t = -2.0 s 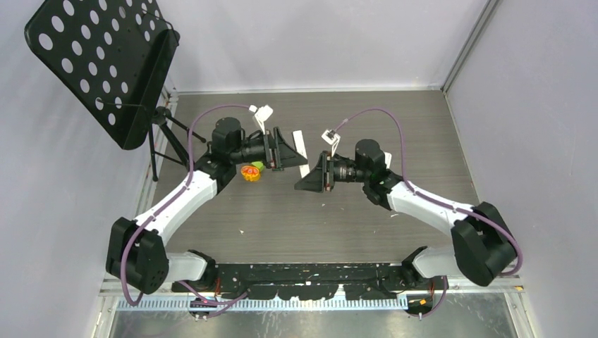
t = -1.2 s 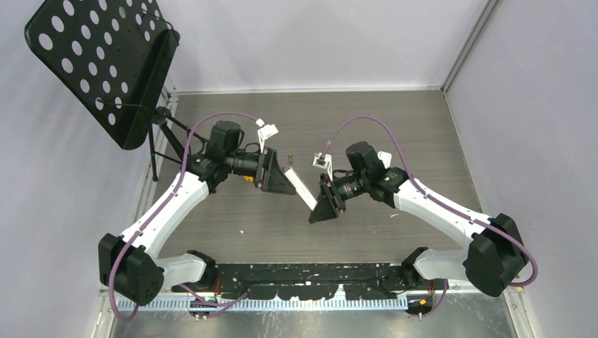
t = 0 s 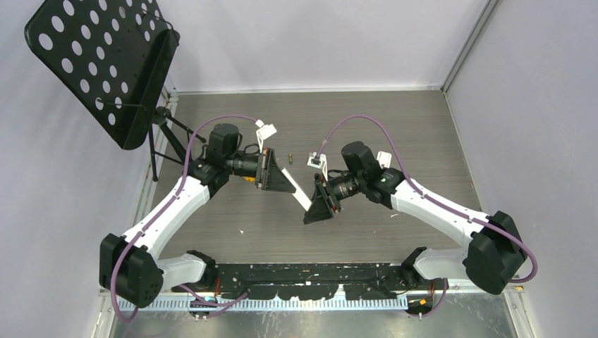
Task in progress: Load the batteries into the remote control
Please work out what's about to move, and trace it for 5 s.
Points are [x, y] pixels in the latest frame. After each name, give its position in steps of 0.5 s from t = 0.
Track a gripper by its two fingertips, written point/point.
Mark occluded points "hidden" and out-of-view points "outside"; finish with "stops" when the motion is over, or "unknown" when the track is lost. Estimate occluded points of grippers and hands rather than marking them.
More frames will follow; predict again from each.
white remote control: [297, 190] [296, 183] [296, 166] [296, 160] [295, 157] [298, 159] [294, 155] [292, 157] [287, 162] stops
white battery cover: [297, 190] [296, 183] [297, 166] [296, 159] [295, 155] [298, 158] [294, 153] [293, 155] [288, 160] stops
robot's left gripper: [295, 188]/[296, 189] [294, 182]/[296, 184] [290, 161]/[293, 167] [287, 150]/[290, 159] [289, 152]/[291, 160] [289, 152]/[291, 161] [286, 150]/[289, 158] [283, 153]/[287, 161] [279, 158]/[284, 165] stops
robot's right gripper: [304, 221]/[305, 216] [306, 210]/[310, 198] [326, 160]/[326, 162] [319, 150]/[312, 160] [307, 151]/[303, 155] [311, 150]/[307, 154] [318, 151]/[314, 156] [317, 153]/[314, 157] [316, 156]/[314, 161] stops

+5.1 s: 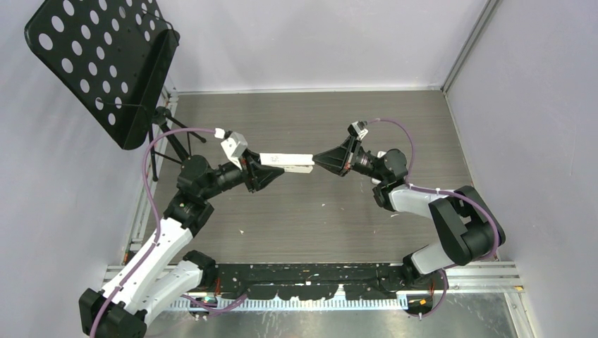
white remote control: [285, 165] [279, 170] [279, 172] [288, 174] [296, 181] [298, 178] [299, 168] [296, 162] [290, 159] [279, 162] [265, 175]
white battery cover: [286, 160] [302, 168] [316, 180] [320, 191] hidden hidden hidden [320, 191] stops
robot's left gripper: [278, 161]/[283, 168] [272, 165]/[278, 171] [269, 171]/[275, 176] [283, 171]/[287, 176] [293, 179]/[295, 186] [293, 185]/[293, 192] [293, 176]/[296, 187] [287, 157]/[294, 153] [290, 150]/[293, 147] [282, 156]/[285, 154] [262, 170]/[267, 169]
robot's right gripper: [313, 157]/[313, 157] [324, 156]/[324, 156] [339, 179]/[341, 182] [326, 180]/[337, 178] [305, 203]/[311, 191] [306, 210]/[309, 198] [308, 203]/[309, 196] [300, 182]/[306, 176] [291, 174]/[298, 169] [288, 174]/[304, 166] [296, 161]/[309, 161]

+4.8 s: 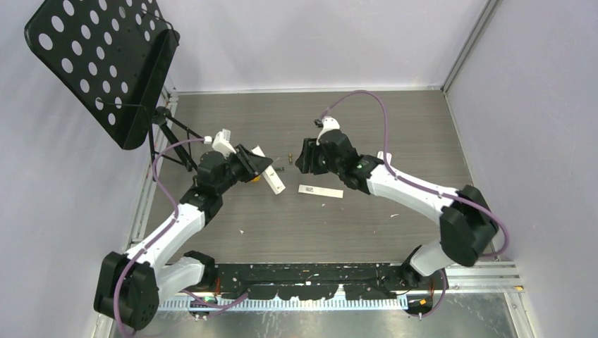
white remote control: [268, 170] [261, 183] [260, 185] [256, 186] [255, 186] [261, 189] [270, 189] [278, 182] [283, 172] stops
gold and black battery: [291, 159] hidden hidden hidden hidden hidden hidden hidden [287, 172] [286, 178] [285, 180]
black perforated music stand: [108, 75] [108, 75] [108, 75] [104, 76] [89, 78] [86, 79] stops
robot's left gripper: [267, 161]/[270, 160] [259, 173]/[264, 172] [258, 175]/[263, 175] [254, 177]/[259, 176] [252, 177]/[257, 176] [257, 180]/[262, 179] [272, 180]/[276, 181] [283, 168]/[285, 169] [286, 162]/[287, 161] stops
robot's right gripper: [297, 164]/[309, 162] [293, 160]/[306, 159] [292, 160]/[305, 159] [290, 156]/[301, 156] [288, 158]/[298, 157] [294, 158]/[294, 158] [304, 162]/[305, 161] [306, 154]/[306, 154] [290, 171]/[290, 171] [286, 176]/[287, 176] [284, 178]/[288, 176]

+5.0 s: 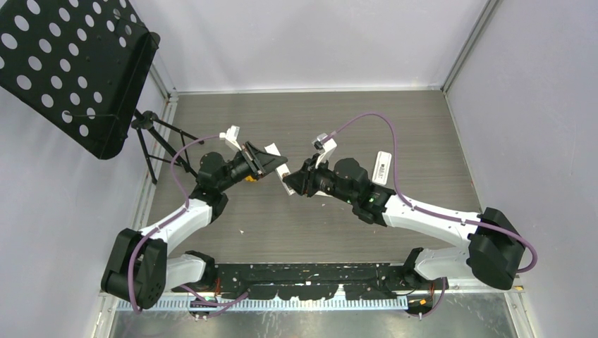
white remote control: [280, 169] [280, 168] [279, 158] [275, 146] [276, 146] [274, 144] [275, 146] [255, 163] [251, 173] stops
gold and black battery: [285, 180] [286, 179] [286, 170] hidden hidden hidden [284, 160] [262, 175] [256, 185] stops
robot's left gripper: [285, 160]/[286, 158] [284, 158]/[285, 156] [281, 148]/[282, 147] [278, 135]/[279, 134] [278, 135]/[279, 134] [278, 134]/[278, 132] [278, 136]/[279, 134] [252, 152]/[256, 151] [250, 163]/[254, 163] stops
robot's right gripper: [284, 178]/[288, 176] [286, 177]/[297, 171] [291, 162]/[307, 166] [279, 152]/[289, 163] [278, 149]/[285, 160] [278, 152]/[282, 157] [278, 150]/[284, 158] [299, 156]/[313, 160] [284, 170]/[297, 163] [279, 172]/[287, 163] [275, 171]/[276, 170]

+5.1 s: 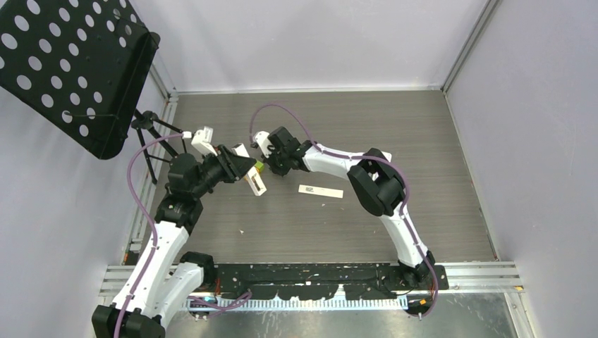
white remote control: [250, 170] [257, 169] [273, 168] [278, 169] [278, 168] [278, 168] [277, 169] [277, 168] [277, 157] [274, 150] [270, 143]
gold and black battery: [256, 182] [263, 182] [278, 181] [284, 180] [283, 178] [283, 179] [282, 180] [282, 178] [284, 166] [282, 159] [280, 152]
dark green battery: hidden hidden [306, 161] [295, 167] [288, 174] [286, 177] [285, 178] [285, 176] [287, 164] [285, 157] [282, 150]
robot's left gripper: [250, 159]/[254, 159] [258, 158]/[261, 158] [275, 159]/[278, 158] [280, 160]/[282, 157] [279, 159]/[281, 156] [279, 160]/[281, 157] [279, 162]/[280, 159] [279, 162]/[280, 159] [278, 151]/[278, 146] [273, 134]/[271, 130] [272, 133]/[270, 129]
robot's right gripper: [276, 170]/[277, 170] [298, 171]/[298, 171] [307, 162]/[308, 162] [297, 171]/[298, 170] [290, 174]/[291, 174] [288, 181]/[289, 180] [287, 179]/[291, 177] [283, 178]/[293, 175] [283, 154]/[299, 155] [289, 147]/[299, 154] [286, 144]/[293, 152]

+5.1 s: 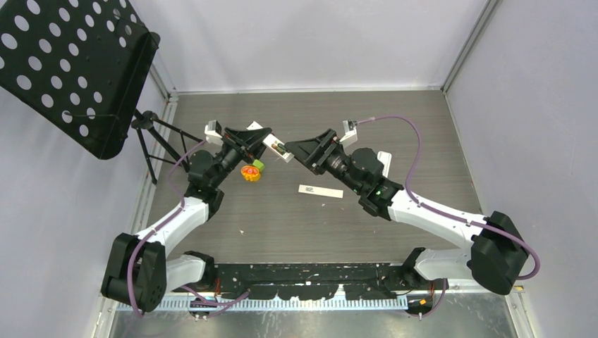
white remote control: [270, 142] [270, 142] [271, 144] [274, 152] [274, 163] [268, 167] [281, 166] [309, 166] [321, 176] stops
gold and black battery: [279, 151] [279, 152] [280, 154] [282, 163] [283, 173] hidden hidden hidden hidden hidden hidden
robot's left gripper: [272, 133]/[270, 129] [272, 133]/[270, 129] [272, 134]/[270, 130] [277, 143]/[277, 140] [277, 155]/[278, 153] [271, 161]/[274, 158] [265, 163]/[273, 155] [241, 170]/[256, 157] [251, 178]/[266, 168] [259, 180]/[273, 171] [276, 191]/[290, 184]
robot's right gripper: [286, 144]/[293, 152] [283, 145]/[288, 152] [281, 146]/[283, 150] [281, 149]/[287, 155] [282, 176]/[294, 171] [270, 184]/[284, 171] [278, 177]/[283, 170] [319, 177]/[324, 170] [331, 185]/[334, 179] [331, 184]/[338, 171] [330, 174]/[344, 168]

